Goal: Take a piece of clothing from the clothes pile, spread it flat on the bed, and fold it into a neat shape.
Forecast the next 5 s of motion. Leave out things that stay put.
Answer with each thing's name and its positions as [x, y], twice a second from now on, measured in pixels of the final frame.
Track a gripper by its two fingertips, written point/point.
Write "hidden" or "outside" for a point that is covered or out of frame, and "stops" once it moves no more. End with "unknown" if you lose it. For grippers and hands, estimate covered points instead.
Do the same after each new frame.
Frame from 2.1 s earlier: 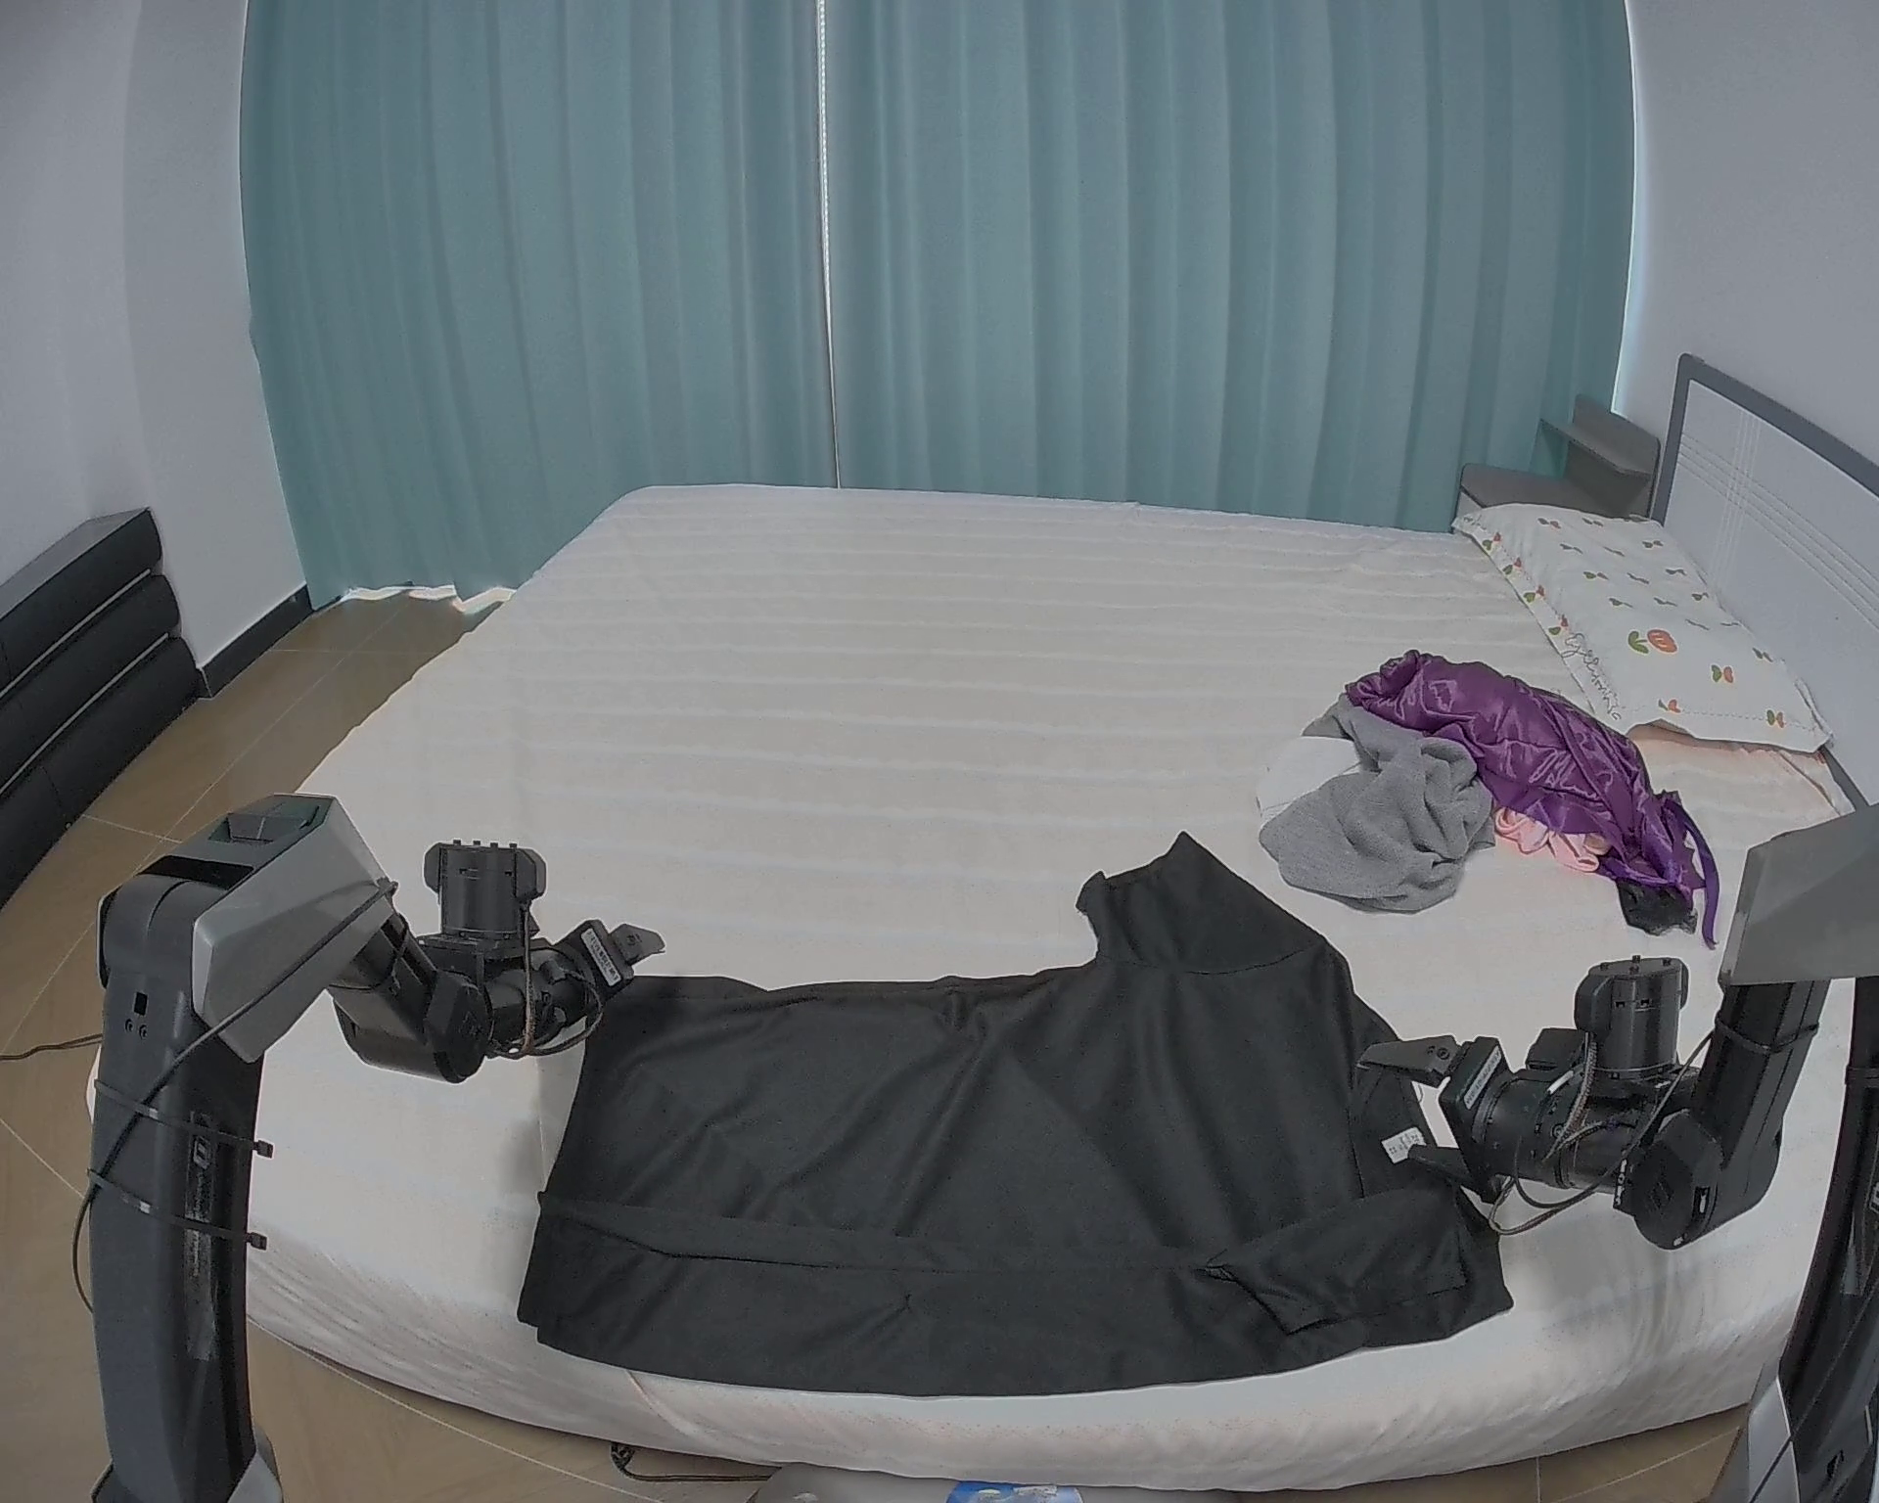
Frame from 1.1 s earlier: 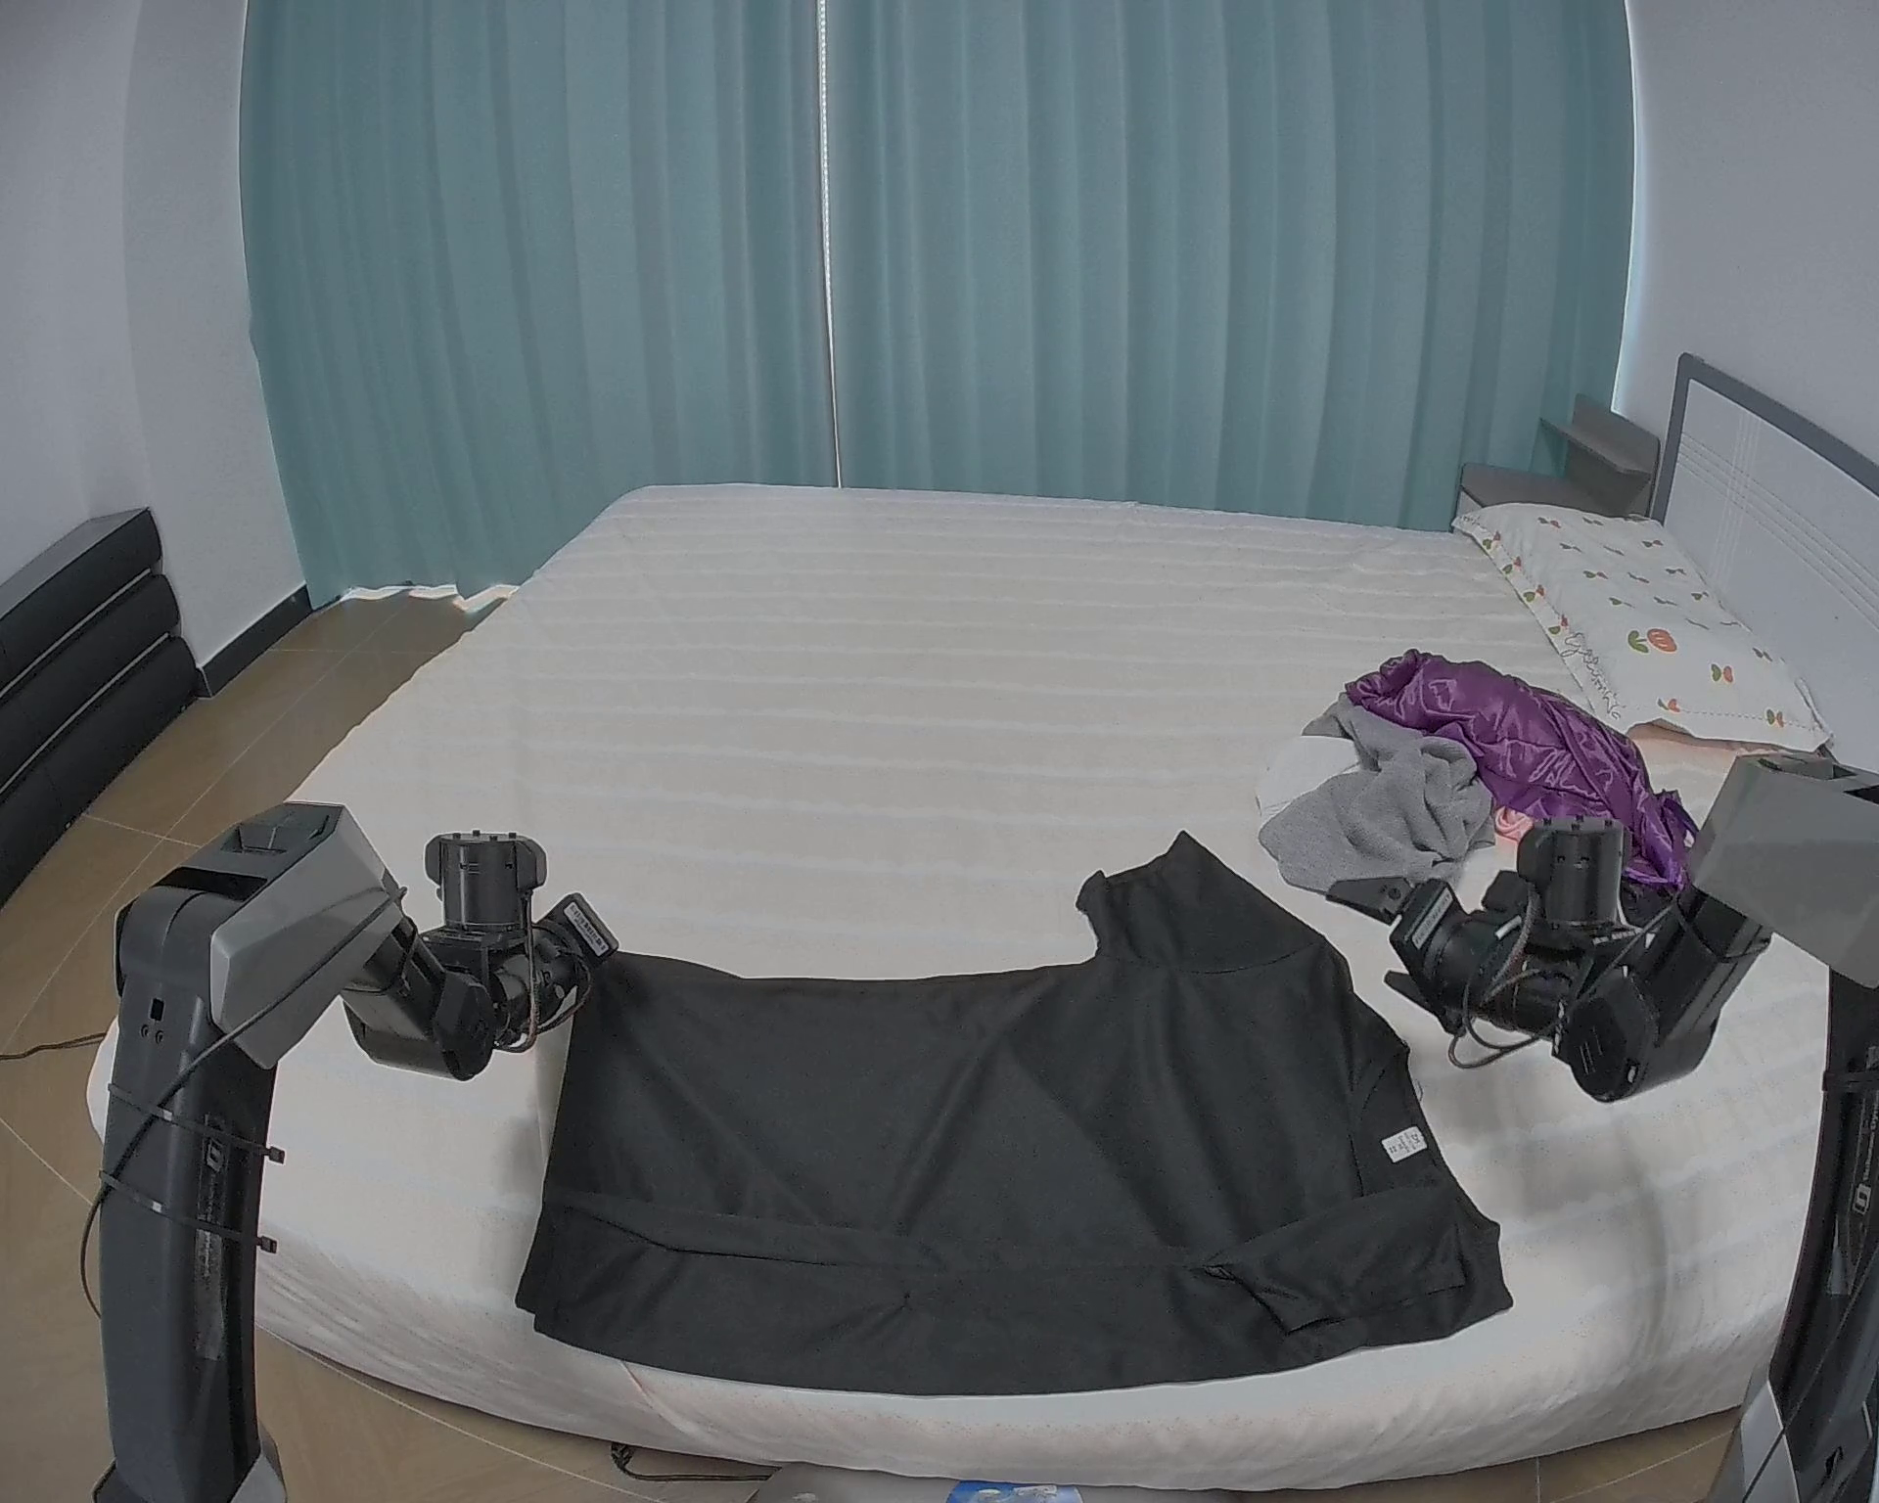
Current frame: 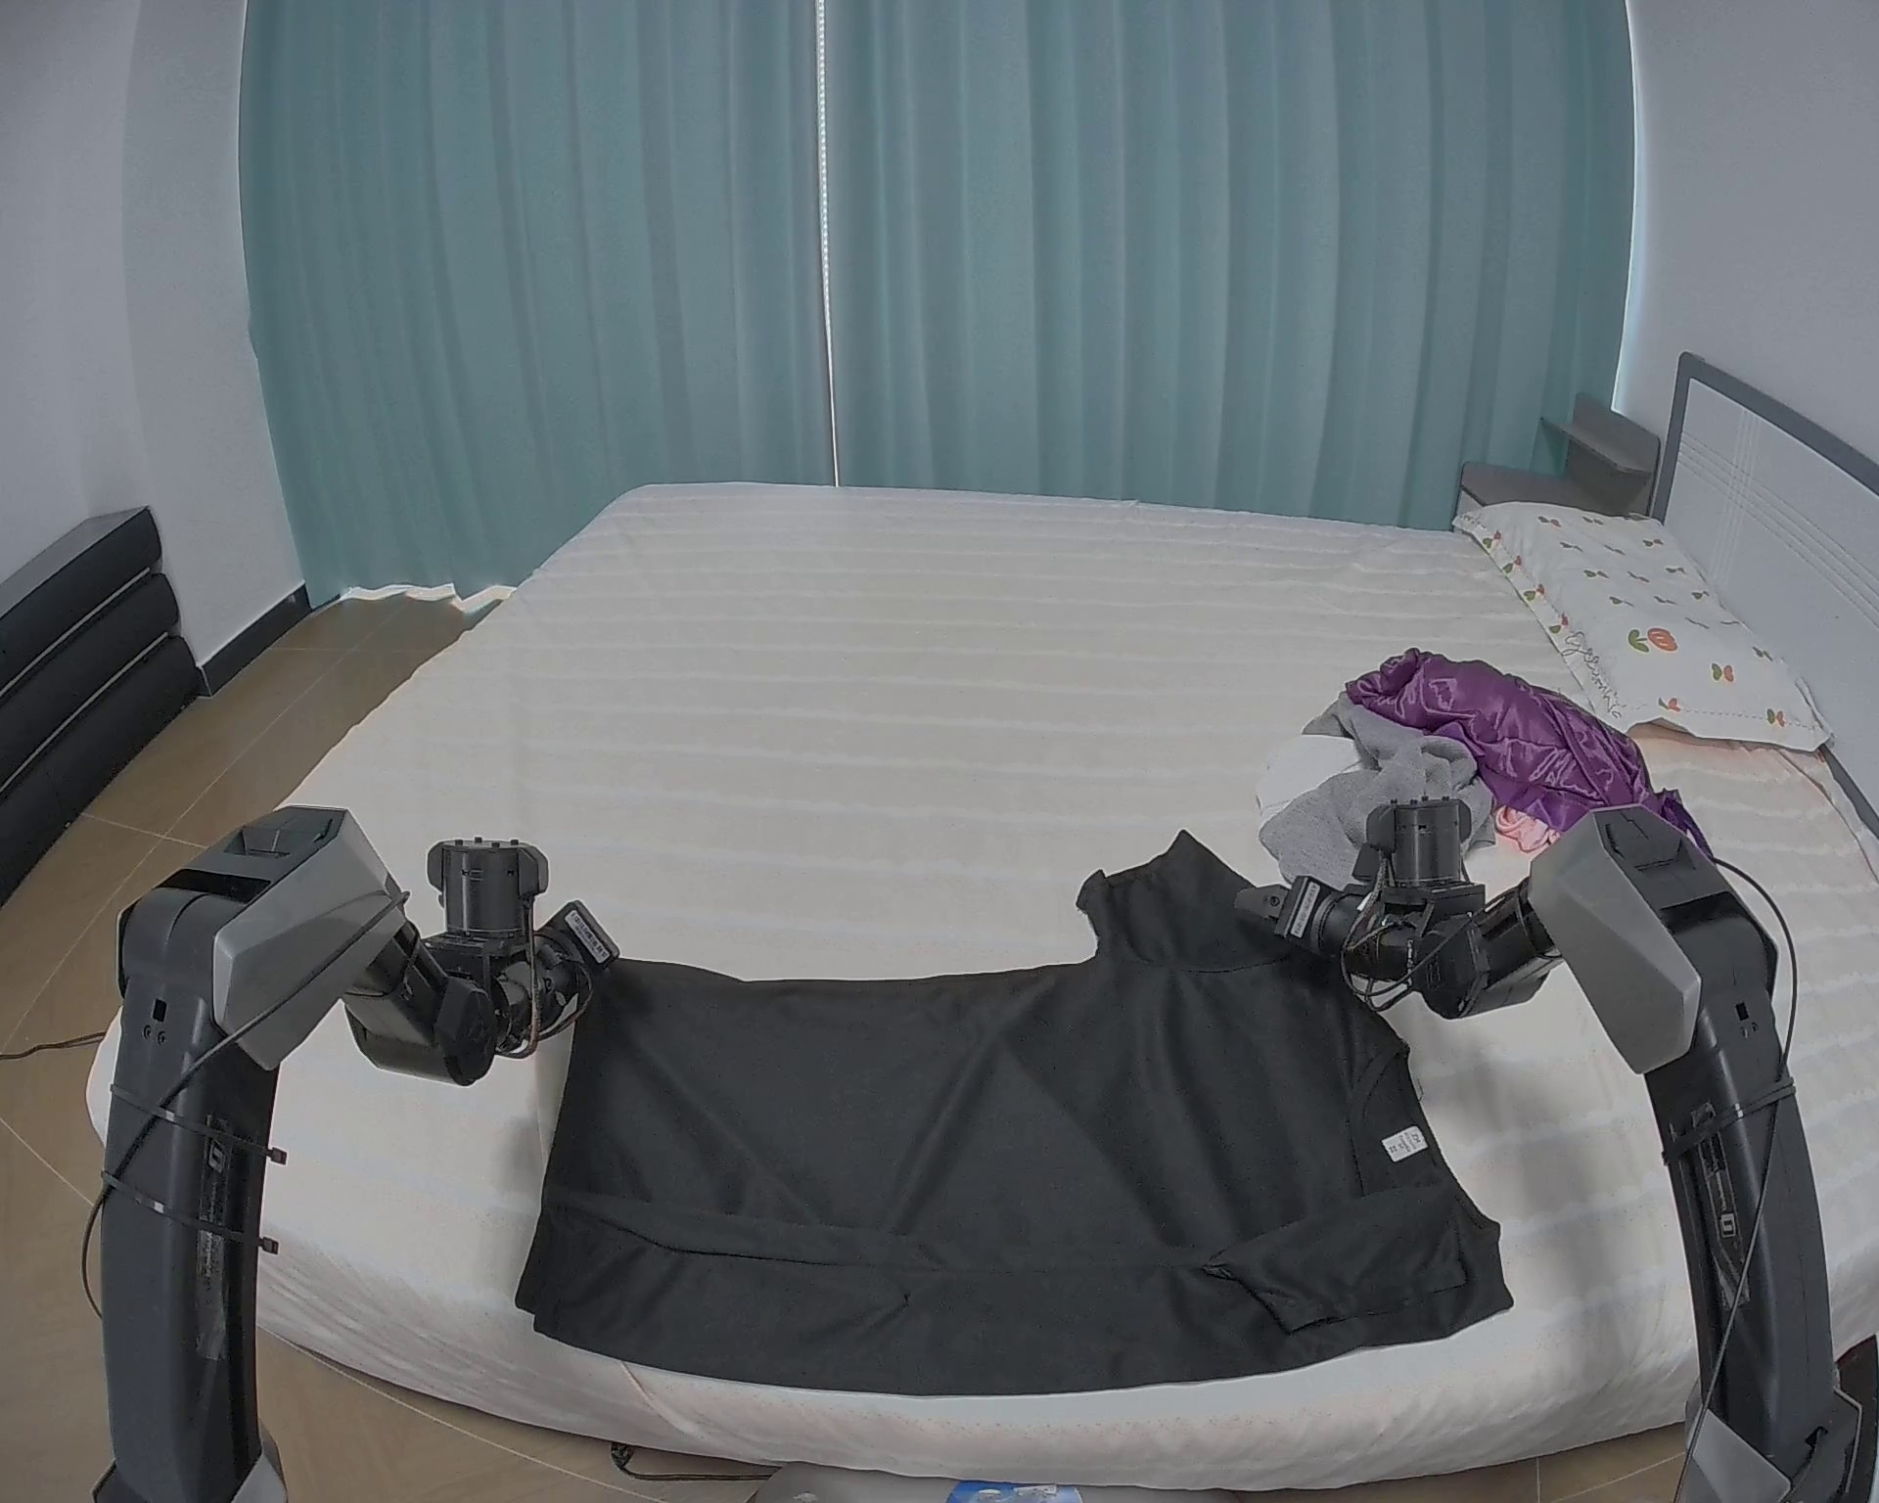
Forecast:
black T-shirt: [1025, 1151] [1032, 1143] [1038, 1138] [1039, 1136] [1039, 1136] [1039, 1133] [1039, 1118] stops
robot's left gripper: [581, 950]/[585, 946] [577, 930]/[581, 926] [583, 902]/[587, 898] [595, 942]/[666, 879] [608, 968]/[683, 908] [644, 950]/[649, 946] [619, 911]/[624, 907] [615, 888]/[620, 884] [594, 918]/[648, 874] [567, 952]/[640, 881] [545, 1021]/[619, 937]
robot's right gripper: [1247, 904]/[1316, 939] [1309, 907]/[1314, 911] [1344, 877]/[1348, 881] [1343, 898]/[1348, 901] [1334, 900]/[1340, 904] [1348, 897]/[1352, 901] [1361, 876]/[1366, 880] [1371, 864]/[1376, 868] [1345, 868]/[1381, 898] [1368, 868]/[1437, 933] [1414, 966]/[1473, 1046]

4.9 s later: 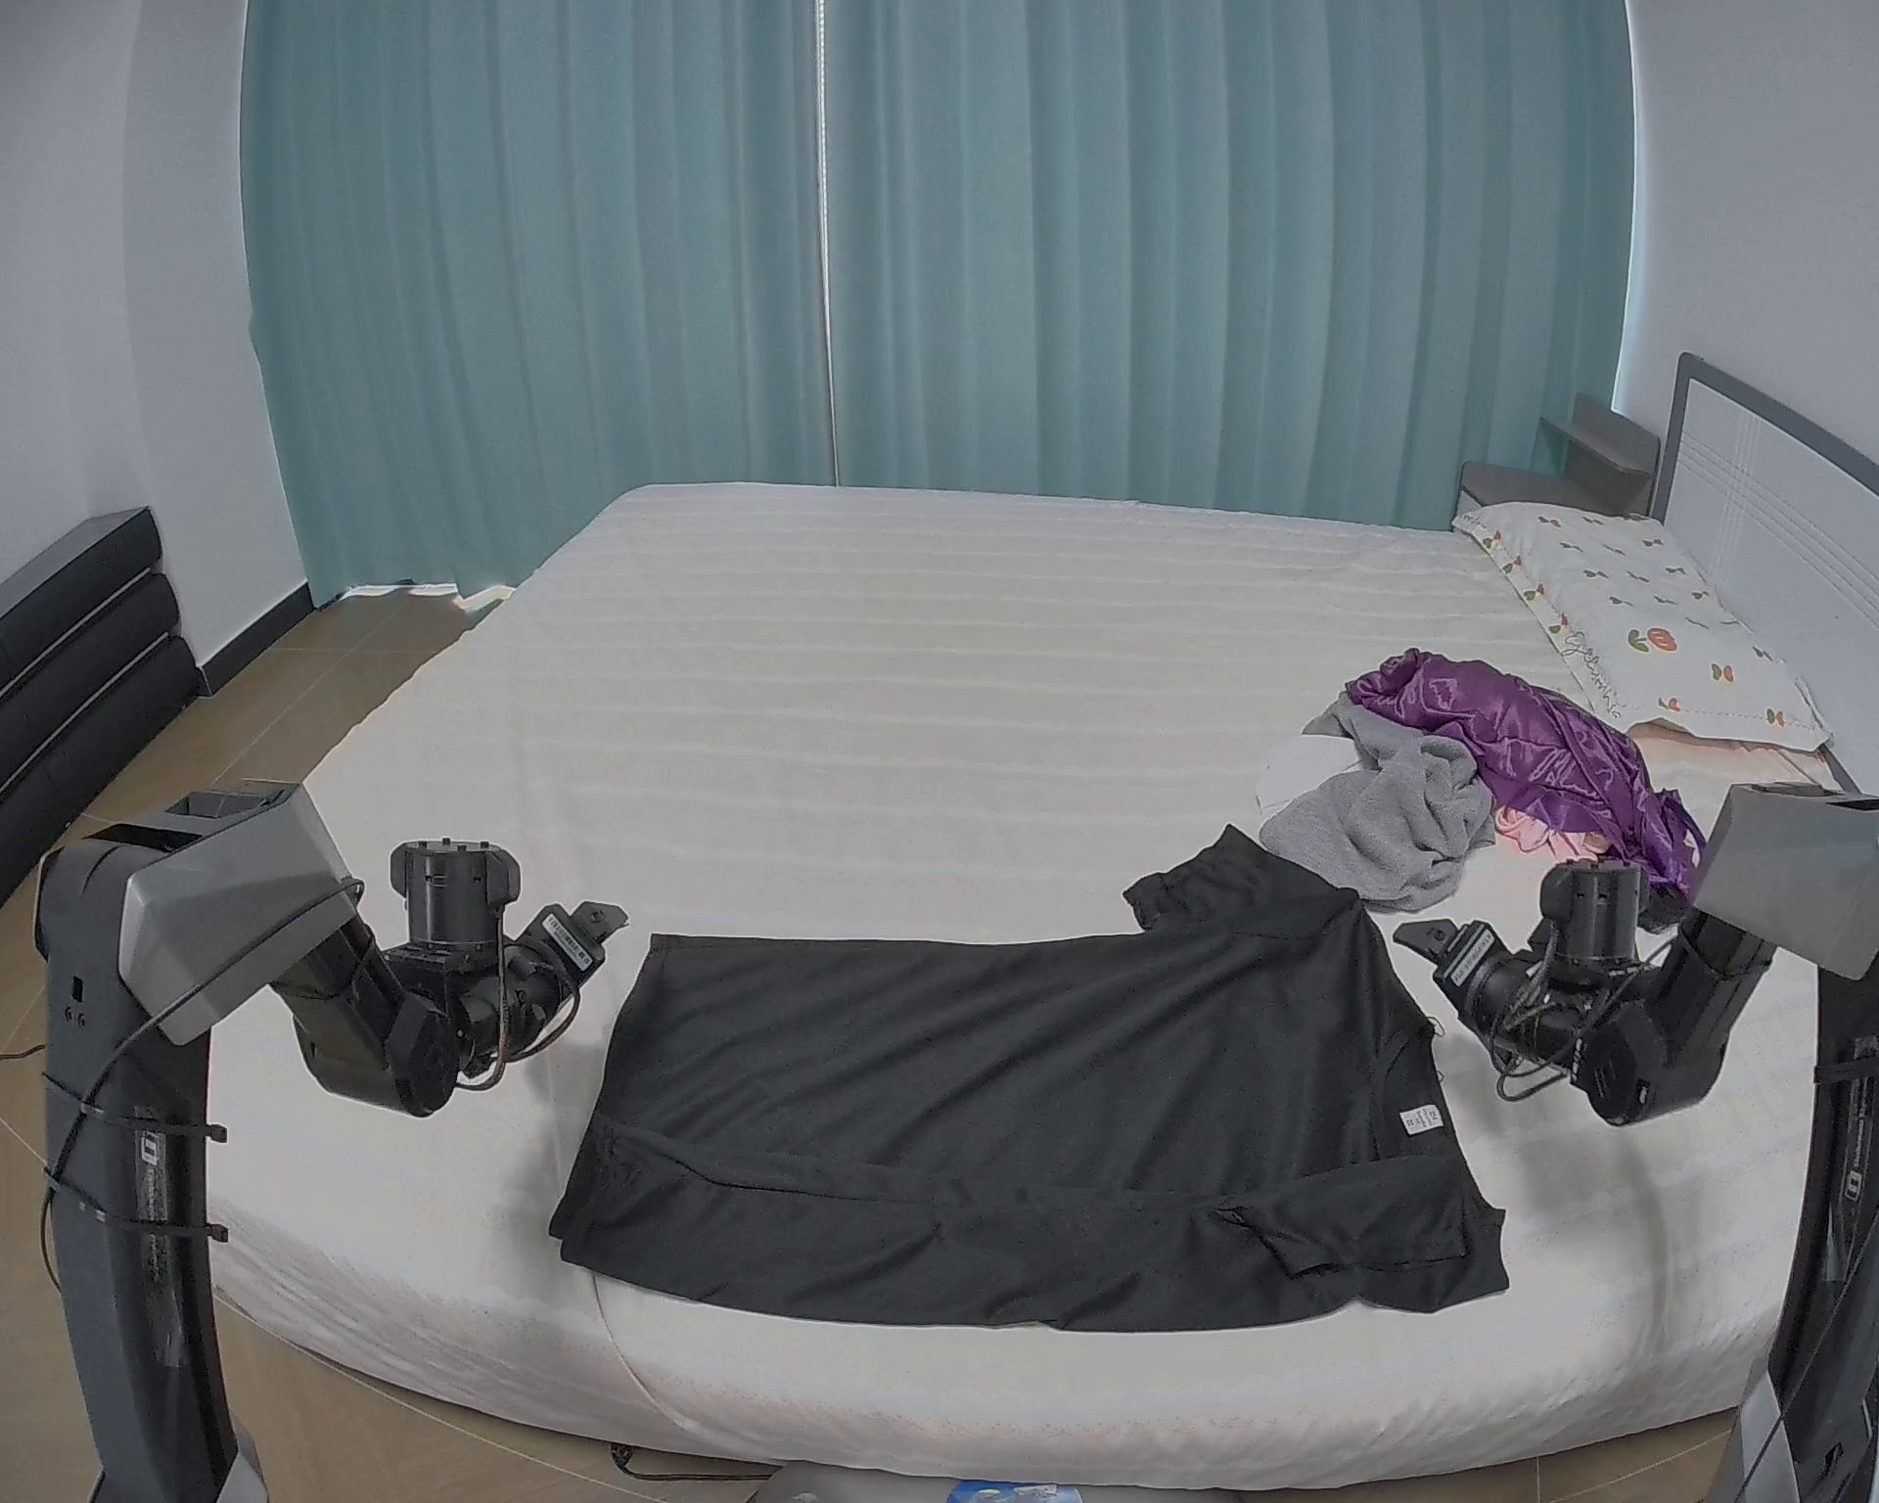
black T-shirt: [1045, 1110] [1043, 1090] [1019, 1082] [981, 1089] stops
robot's left gripper: [546, 998]/[620, 917] [546, 1119]/[620, 1026] [560, 1116]/[633, 1022] [538, 1067]/[622, 987] [522, 1098]/[612, 1034] [538, 1078]/[546, 1072] [523, 1082]/[528, 1078] [505, 1073]/[510, 1069] [502, 1077]/[507, 1073] [491, 1083]/[496, 1079] [452, 1087]/[457, 1083]
robot's right gripper: [1405, 938]/[1466, 1016] [1445, 1051]/[1480, 1148] [1451, 1068]/[1483, 1165] [1442, 1084]/[1476, 1180] [1437, 1092]/[1472, 1187] [1432, 1094]/[1475, 1183] [1417, 1077]/[1471, 1152] [1350, 1072]/[1420, 1113] [1321, 1126]/[1378, 1144] [1380, 1142]/[1384, 1143] [1424, 1157]/[1428, 1158]

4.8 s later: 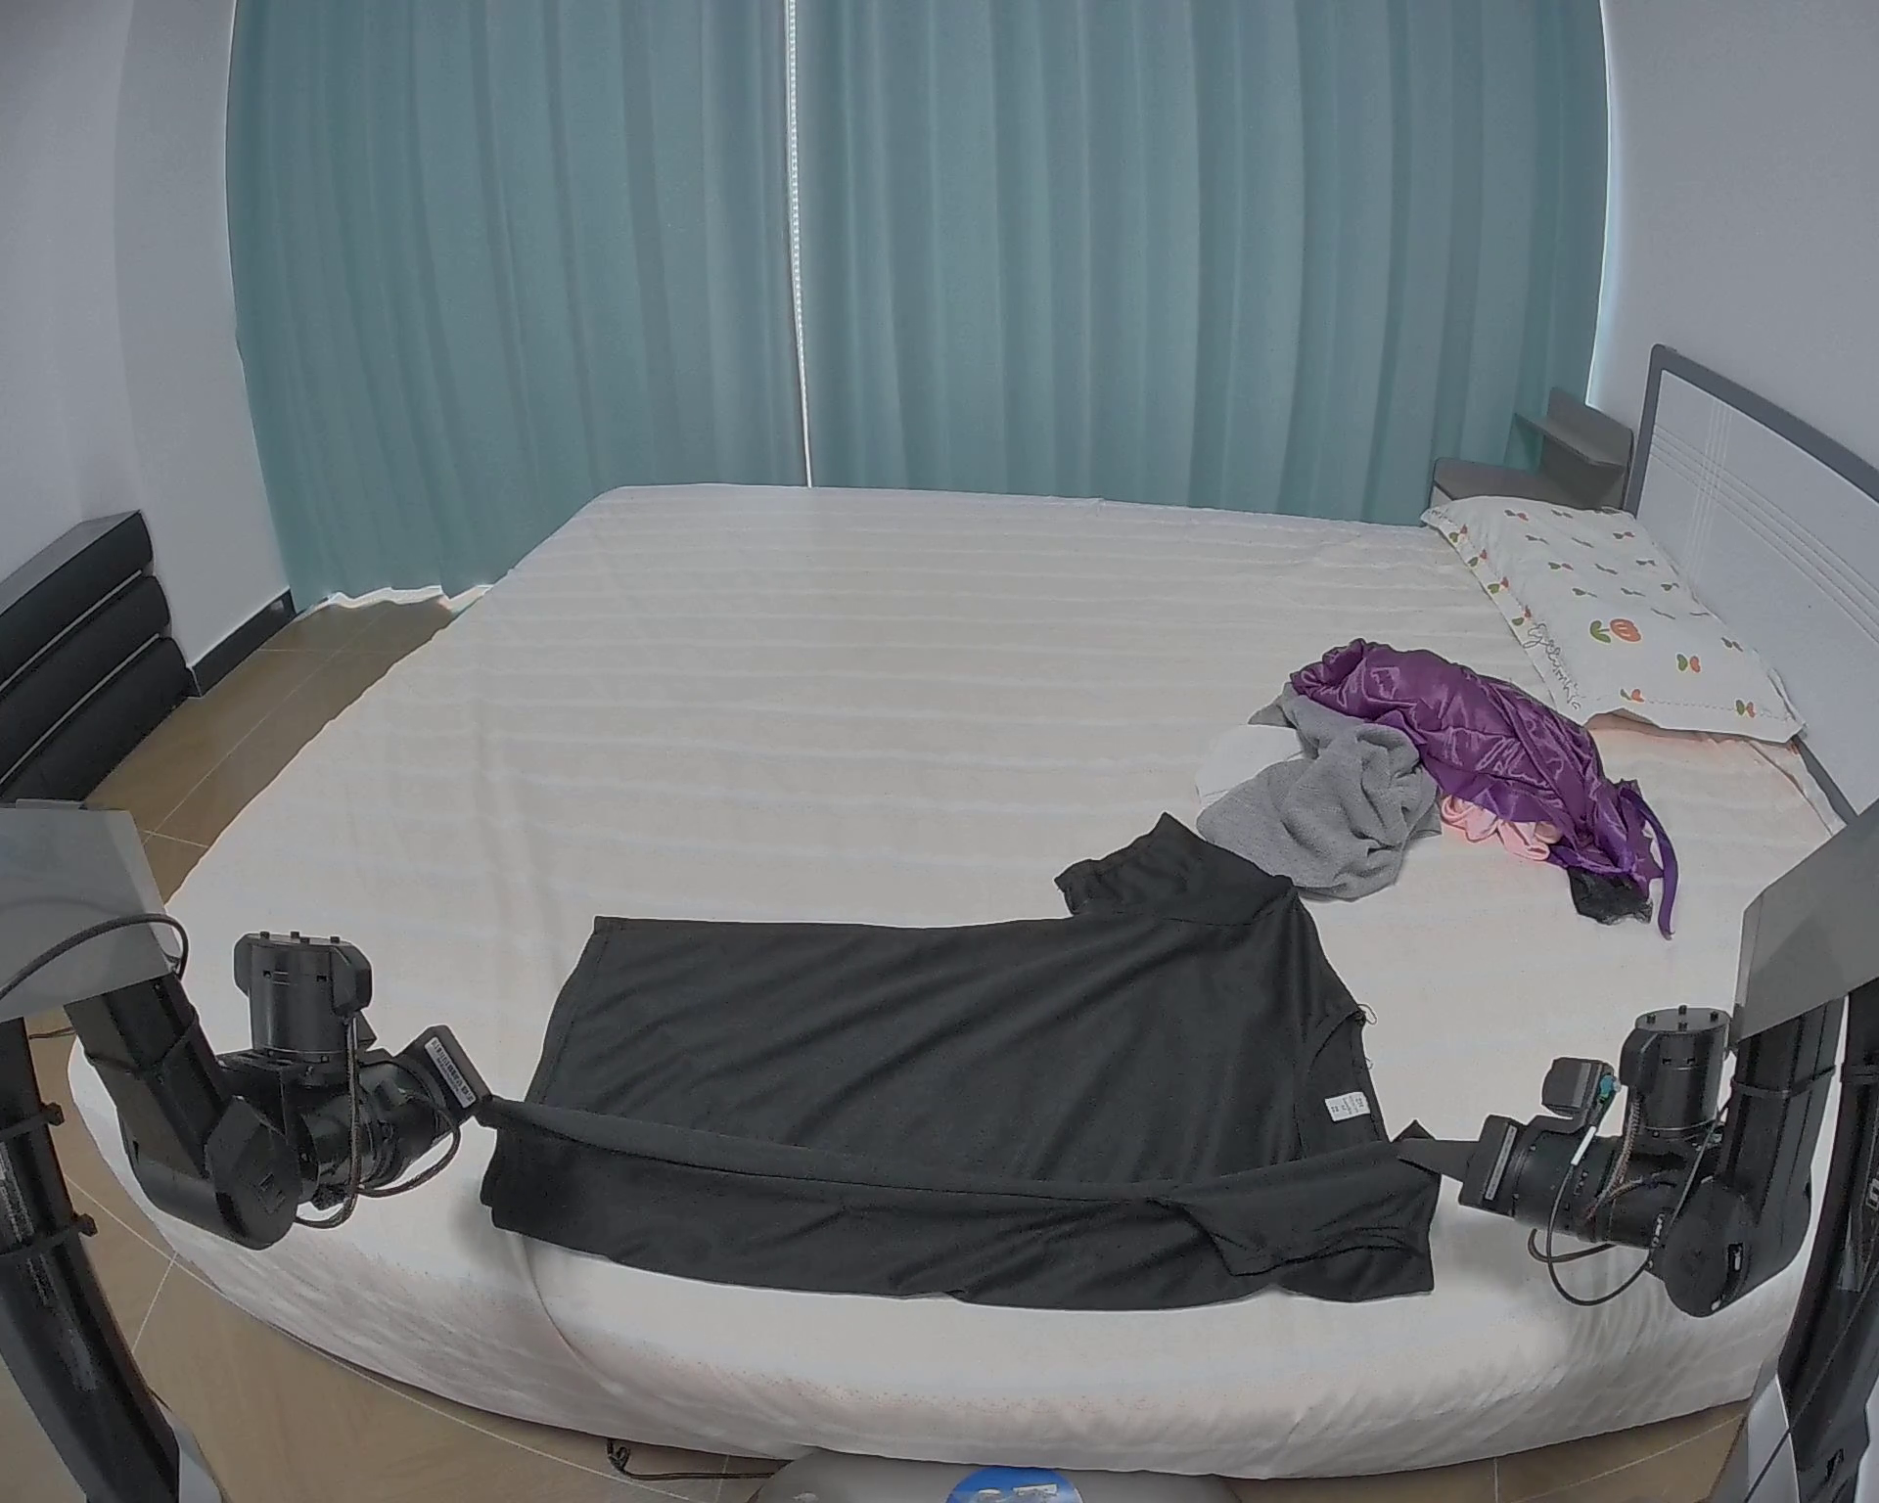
robot's left gripper: [468, 1085]/[473, 1081] [435, 1092]/[440, 1088] [420, 1118]/[426, 1115] [416, 1149]/[422, 1147] [448, 1102]/[454, 1100] [501, 1103]/[507, 1101] [487, 1121]/[561, 1088] [460, 1104]/[545, 1034] [468, 1063]/[545, 982] [527, 959]/[601, 880] [578, 948]/[654, 888]
robot's right gripper: [1408, 1149]/[1412, 1150] [1439, 1146]/[1443, 1147] [1451, 1152]/[1455, 1153] [1464, 1182]/[1468, 1183] [1442, 1125]/[1446, 1126] [1401, 1100]/[1405, 1102] [1362, 1105]/[1405, 1122] [1374, 1017]/[1424, 1100] [1381, 1018]/[1424, 1110] [1376, 1037]/[1419, 1128] [1369, 1041]/[1411, 1127]

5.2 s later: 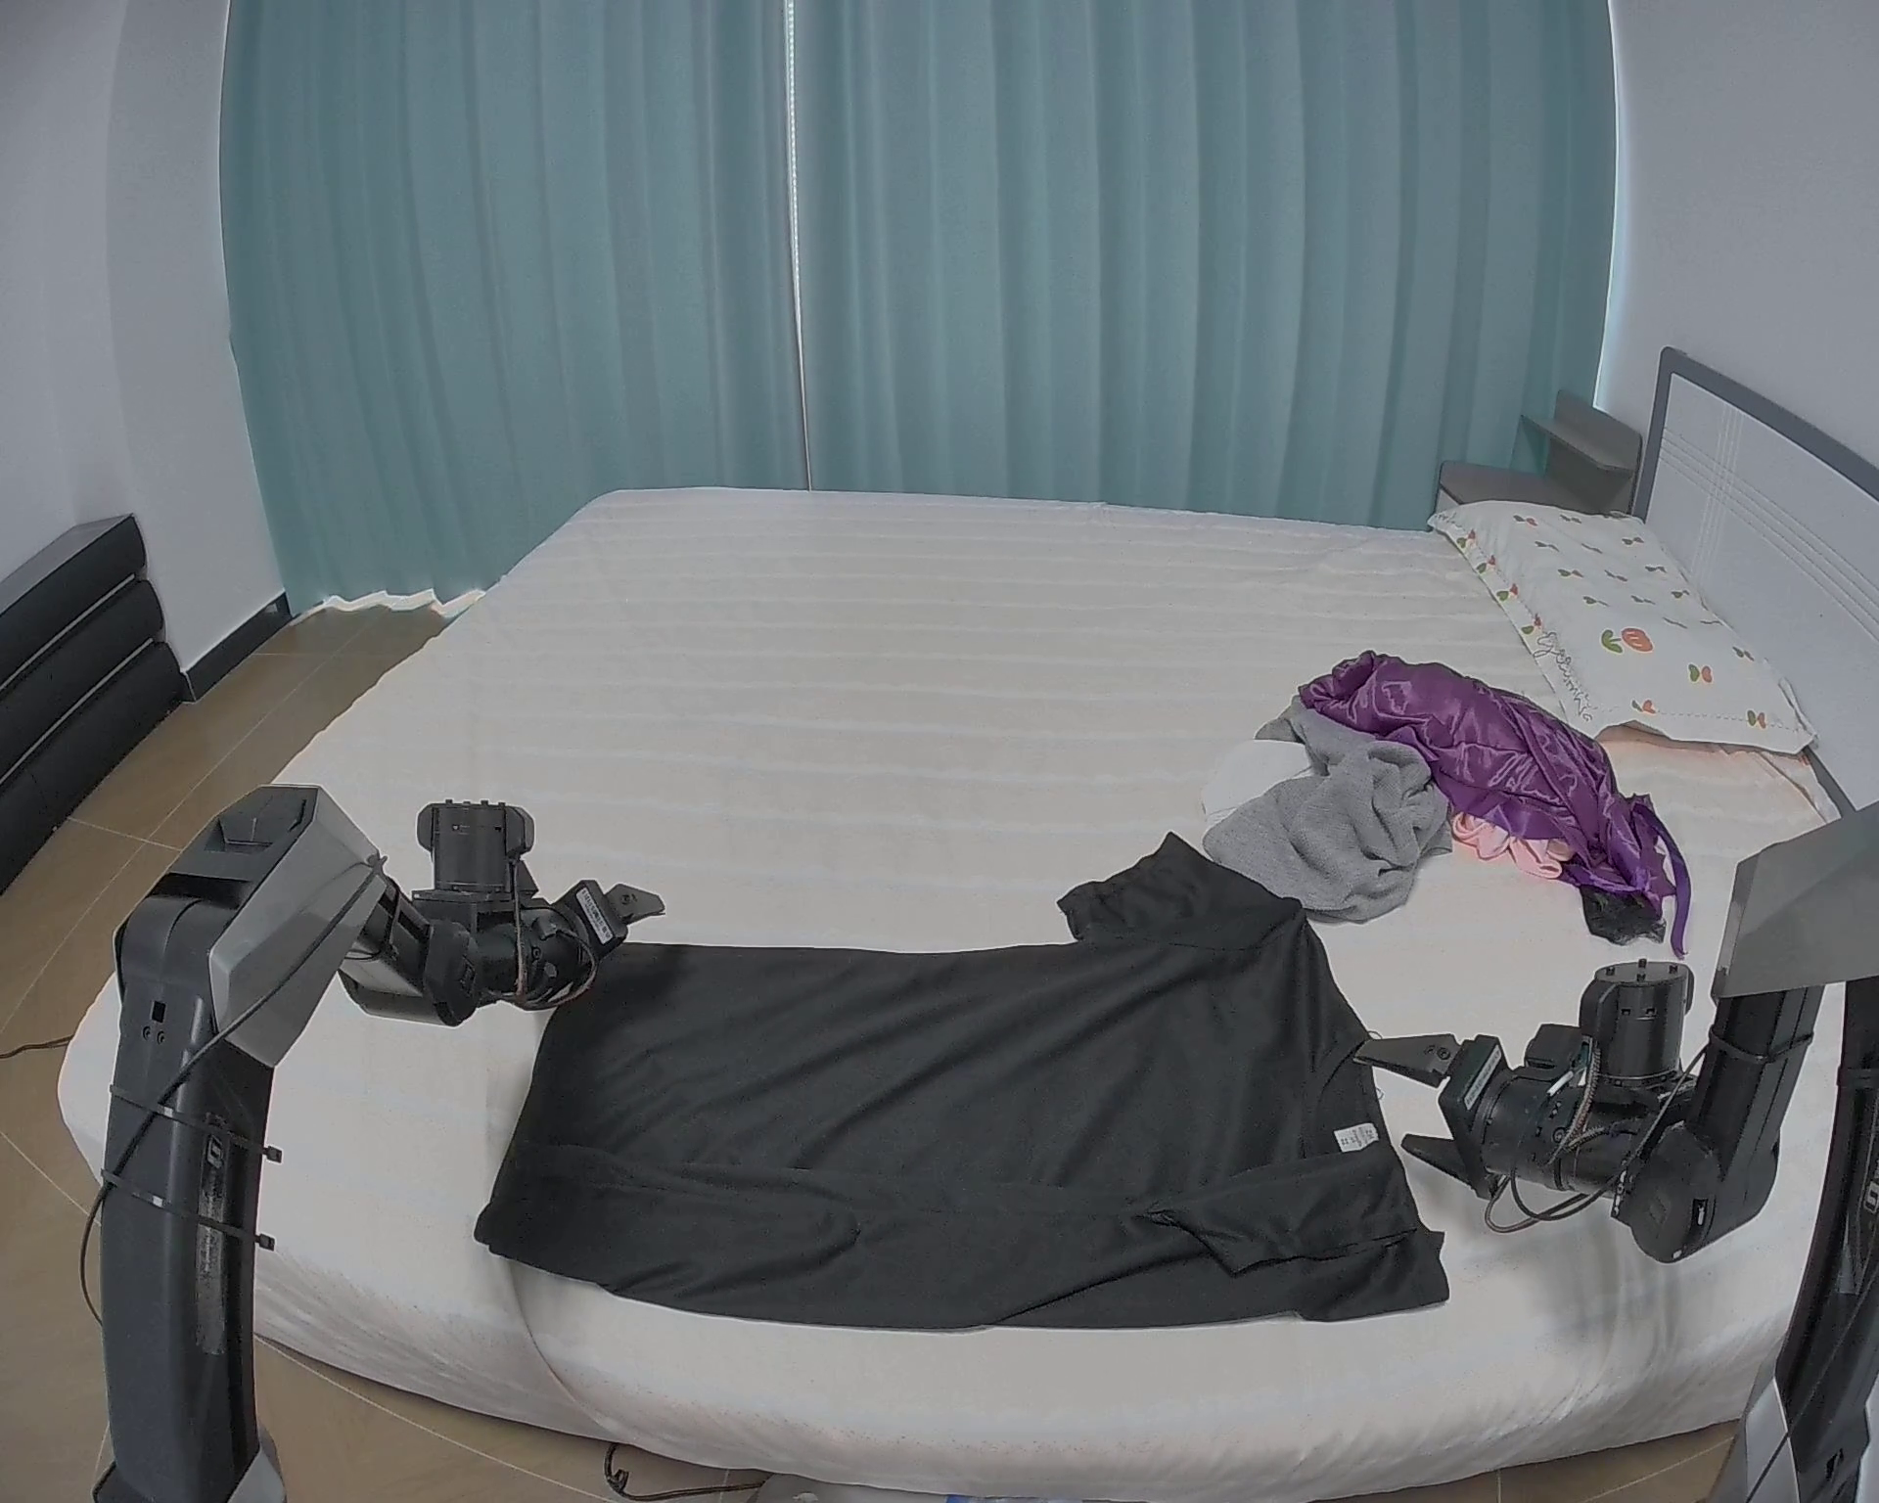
robot's left gripper: [578, 963]/[655, 904] [579, 958]/[654, 899] [597, 920]/[603, 915] stops
robot's right gripper: [1365, 1055]/[1408, 1141] [1363, 1060]/[1407, 1146] [1363, 1061]/[1407, 1146] [1362, 1040]/[1406, 1125] [1312, 917]/[1370, 993] [1266, 873]/[1344, 929] [1319, 956]/[1324, 959] [1339, 991]/[1344, 994] [1285, 896]/[1363, 951] [1272, 915]/[1316, 946] [1301, 914]/[1305, 917]

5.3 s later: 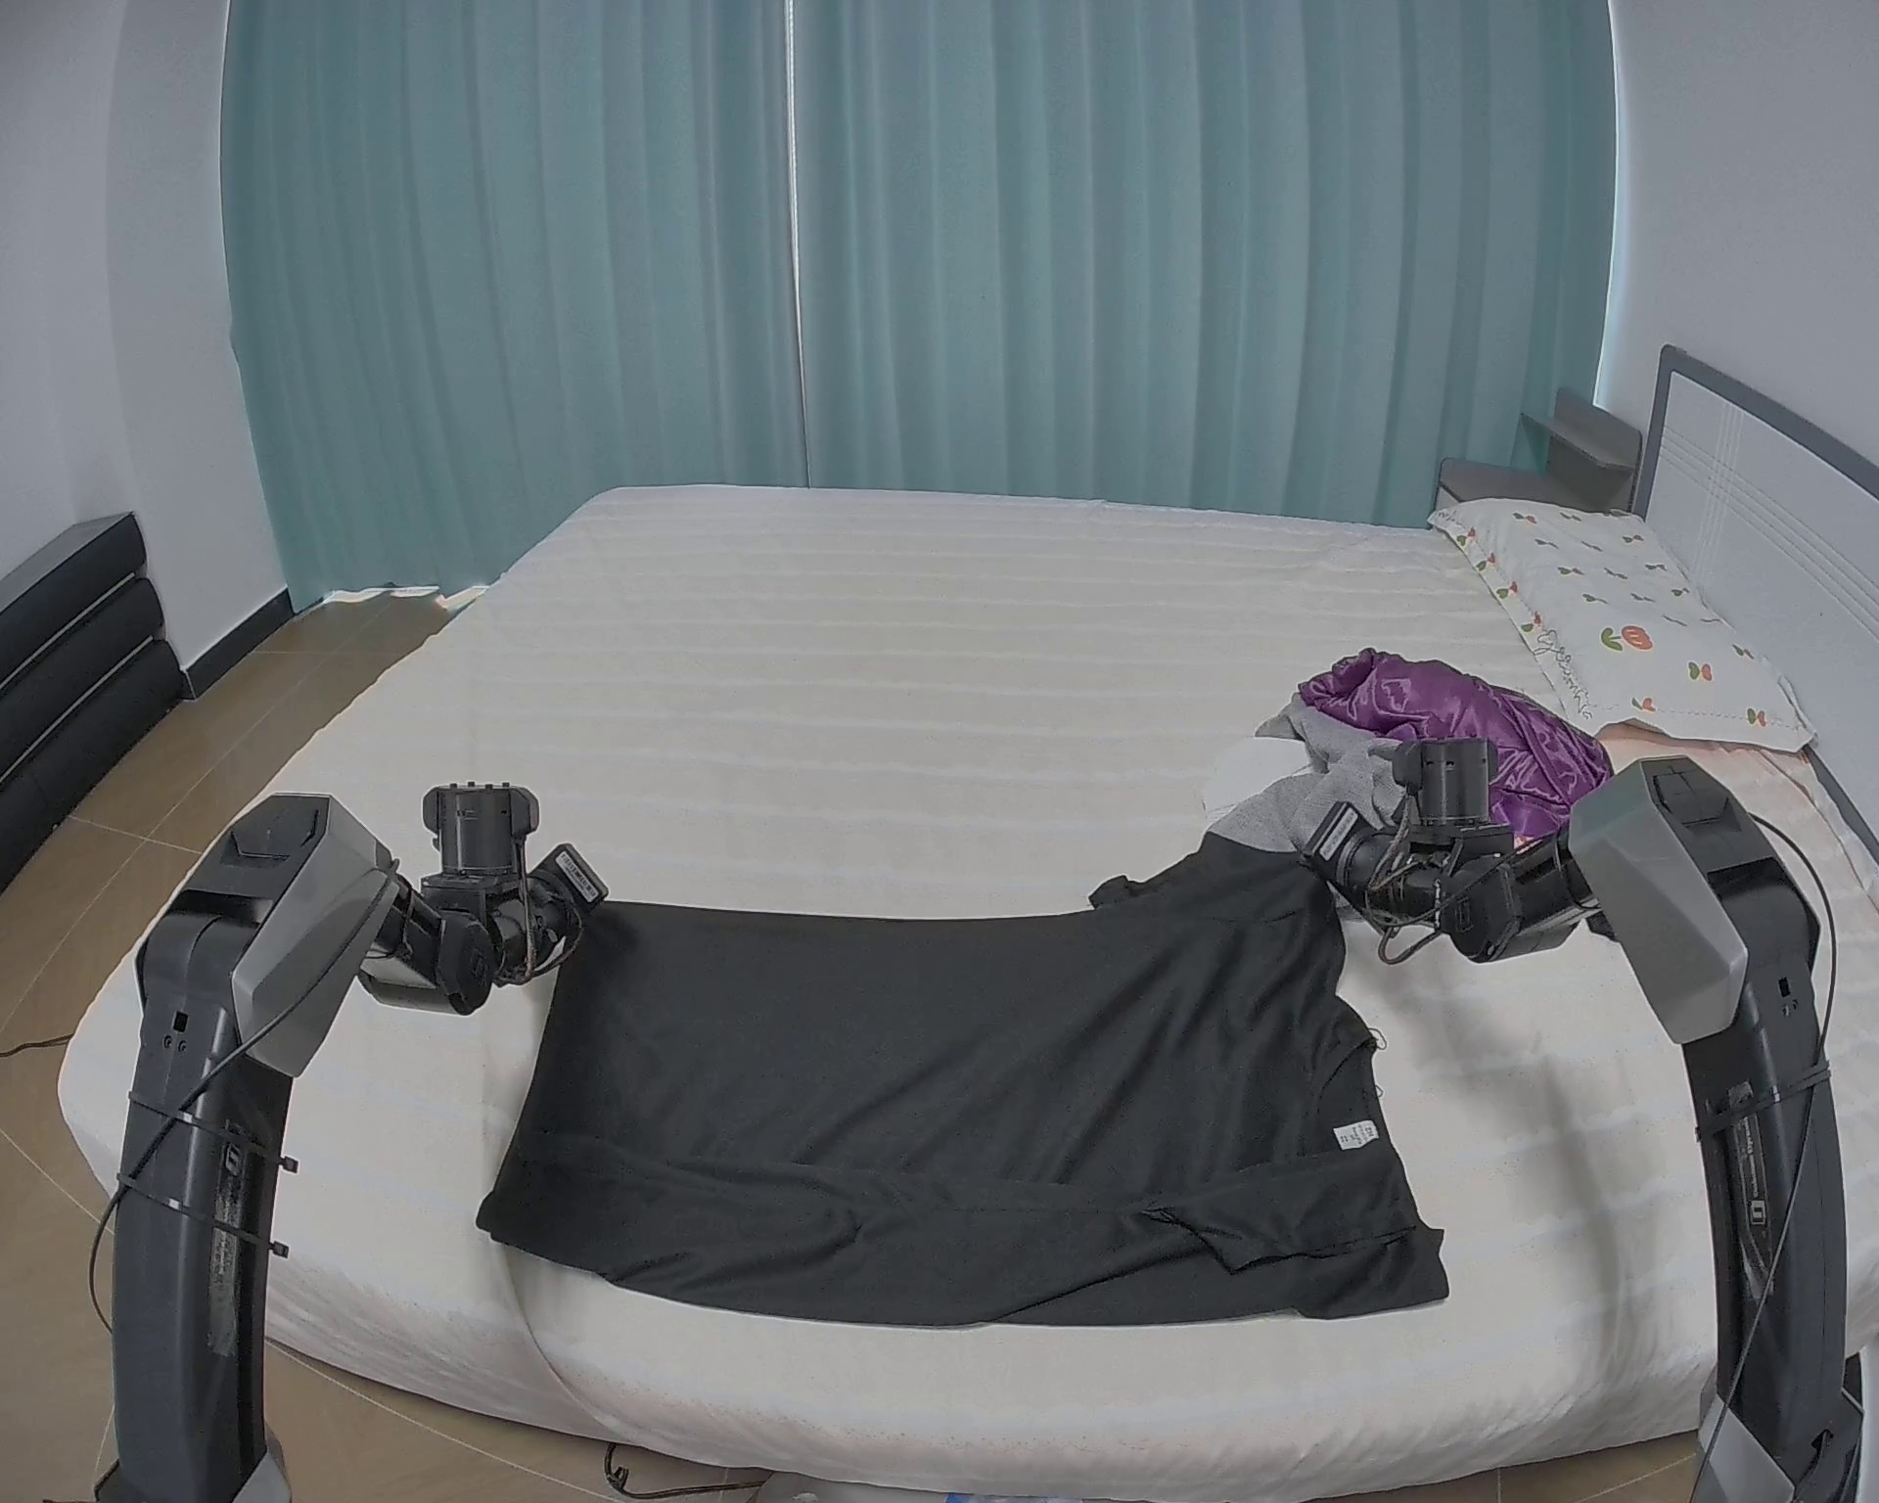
black T-shirt: [975, 1098] [973, 1105] [971, 1112] [969, 1118] [969, 1151] stops
robot's left gripper: [572, 894]/[576, 889] [550, 862]/[554, 858] [544, 882]/[549, 878] [533, 922]/[538, 918] [519, 994]/[525, 991] [510, 1043]/[539, 1028] [492, 1000]/[580, 934] [535, 1021]/[620, 961] [552, 990]/[557, 986] [536, 983]/[541, 979] [537, 987]/[542, 983]
robot's right gripper: [1317, 858]/[1320, 861] [1327, 819]/[1330, 823] [1339, 860]/[1343, 864] [1362, 939]/[1366, 943] [1374, 1042]/[1378, 1045] [1349, 1081]/[1372, 1097] [1322, 988]/[1393, 1065] [1320, 990]/[1386, 1067] [1326, 979]/[1393, 1056] [1328, 972]/[1396, 1046] [1362, 1009]/[1365, 1013]

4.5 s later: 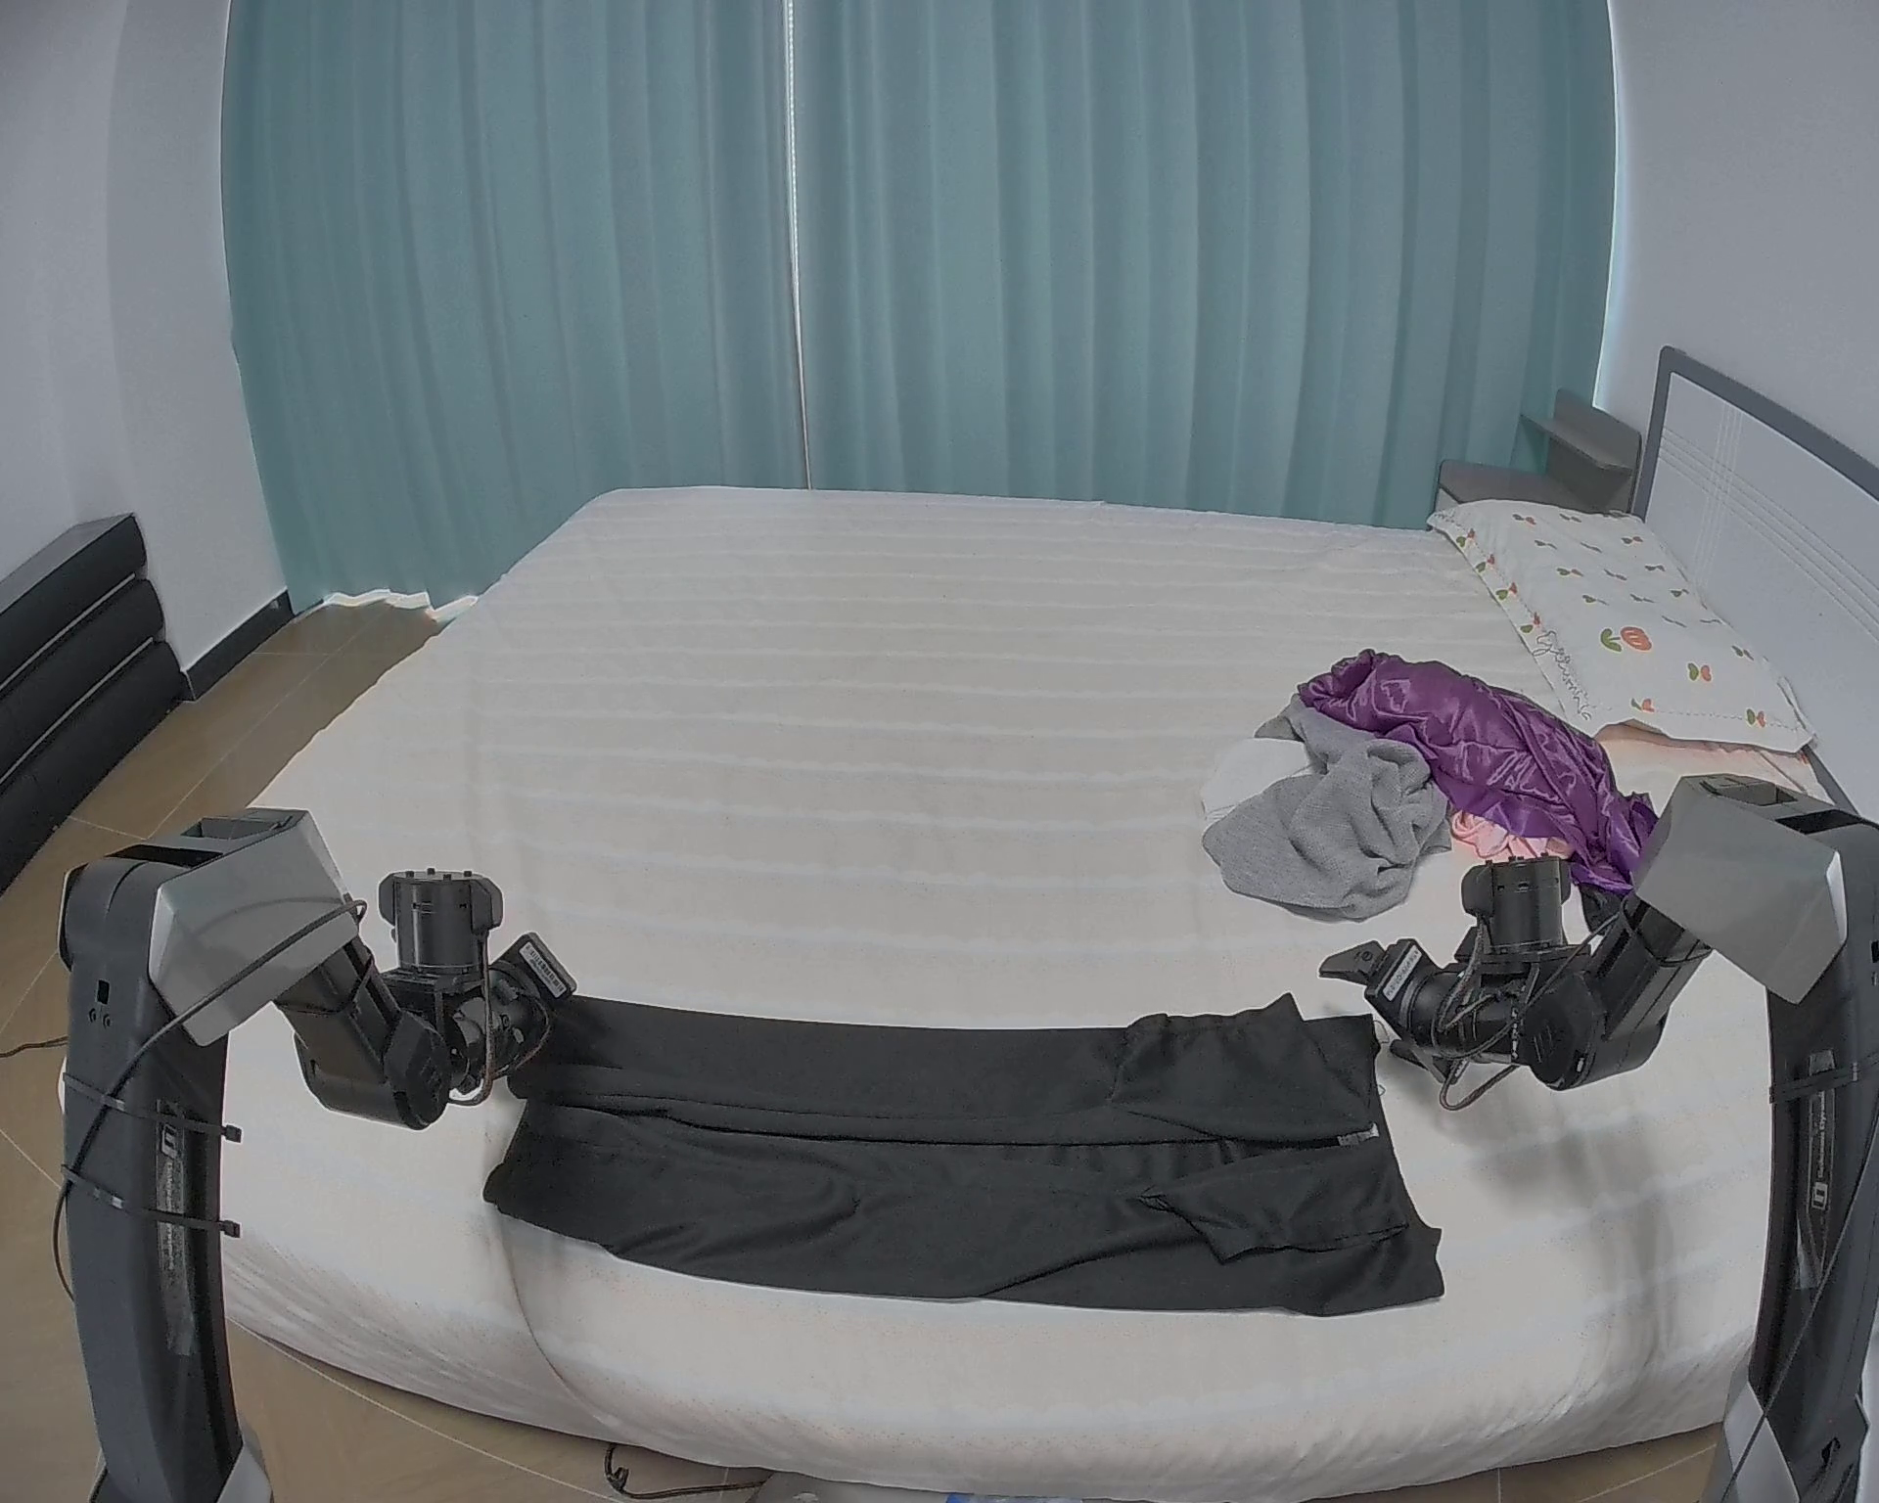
black T-shirt: [966, 1151] [966, 1151] [969, 1151] [970, 1126] [971, 1100] [972, 1077] stops
robot's left gripper: [536, 983]/[541, 979] [537, 987]/[542, 983] [530, 996]/[551, 976] [476, 1046]/[549, 966] [482, 1144]/[555, 1055] [503, 1139]/[581, 1056] [526, 1109]/[559, 1078] [512, 1107]/[517, 1102] stops
robot's right gripper: [1328, 972]/[1396, 1046] [1362, 1009]/[1365, 1013] [1368, 993]/[1385, 1013] [1376, 974]/[1436, 1062] [1399, 1036]/[1444, 1138] [1387, 1079]/[1430, 1178] [1372, 1093]/[1420, 1189] [1341, 1112]/[1404, 1199] [1346, 1123]/[1421, 1202] [1343, 1147]/[1407, 1205] [1398, 1158]/[1402, 1163]

